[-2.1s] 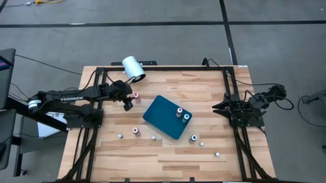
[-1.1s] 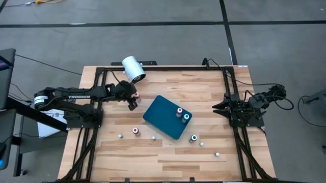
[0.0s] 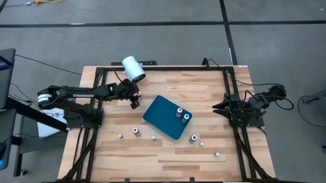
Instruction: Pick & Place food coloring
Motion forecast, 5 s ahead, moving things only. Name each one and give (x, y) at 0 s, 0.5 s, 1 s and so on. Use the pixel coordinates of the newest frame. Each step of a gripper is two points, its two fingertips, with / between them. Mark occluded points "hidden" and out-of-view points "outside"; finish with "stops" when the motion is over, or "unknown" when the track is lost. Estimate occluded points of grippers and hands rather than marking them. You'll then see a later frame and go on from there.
red food coloring bottle: (139, 97) (139, 96) (141, 91) (147, 86) (152, 90) (157, 95) (162, 101) (167, 106) (170, 107) (172, 108) (173, 109)
robot's left gripper: (138, 92)/(140, 96) (139, 93)/(140, 96) (141, 85)/(143, 89) (148, 78)/(149, 81) (151, 83)/(152, 87) (154, 86)/(155, 90) (163, 96)/(164, 100) (169, 101)/(170, 104) (172, 103)/(172, 107) (174, 104)/(174, 108) (175, 105)/(175, 108)

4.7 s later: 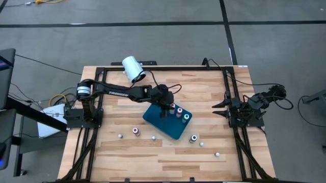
robot's left gripper: (174, 104)/(174, 108) (175, 105)/(175, 109) (175, 104)/(175, 108) (175, 104)/(175, 108) (175, 102)/(175, 107) (176, 102)/(176, 106) (176, 100)/(176, 106) (176, 99)/(176, 106) (169, 96)/(170, 103) (155, 105)/(155, 112) (145, 111)/(147, 119)

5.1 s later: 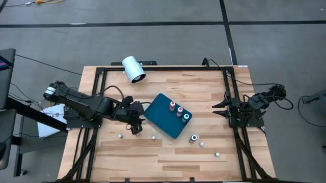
robot's left gripper: (142, 112)/(145, 119) (135, 121)/(138, 128) (130, 130)/(133, 137) (130, 133)/(132, 141) (129, 130)/(131, 137) (133, 127)/(136, 134) (134, 126)/(137, 132) stops

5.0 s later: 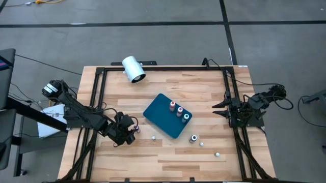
purple food coloring bottle: (137, 129) (137, 129) (138, 130) (140, 131) (143, 133) (146, 132) (150, 121) (153, 110) (154, 101) (156, 98) (159, 99)
robot's left gripper: (135, 124)/(138, 130) (135, 124)/(138, 129) (137, 126)/(138, 129) (138, 128)/(140, 131) (143, 130)/(145, 133) (145, 128)/(146, 132) (147, 119)/(149, 122) (152, 106)/(154, 109) (153, 96)/(155, 100) (155, 93)/(156, 97) (161, 98)/(163, 102)

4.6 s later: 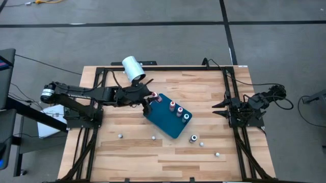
purple food coloring bottle: (157, 97) (160, 100) (163, 102) (166, 103) stops
robot's left gripper: (155, 93)/(157, 97) (162, 99)/(164, 102) (164, 100)/(165, 103) (167, 97)/(168, 101) (168, 99)/(169, 103) (168, 100)/(169, 104) (168, 100)/(169, 104) (168, 101)/(170, 105) (167, 100)/(169, 107) (164, 96)/(166, 103) (159, 101)/(162, 108)

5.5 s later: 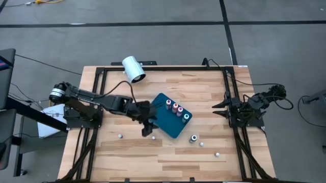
robot's left gripper: (158, 119)/(159, 127) (158, 121)/(158, 129) (152, 118)/(152, 126) (139, 112)/(139, 119) (132, 112)/(132, 118) (130, 111)/(129, 118) stops
robot's right gripper: (212, 112)/(212, 108) (212, 111)/(212, 108) (213, 110)/(212, 107) (216, 105)/(215, 102) (217, 103)/(216, 100) (209, 109)/(208, 106) (198, 125)/(197, 121) (195, 134)/(195, 130) (198, 133)/(199, 129) stops

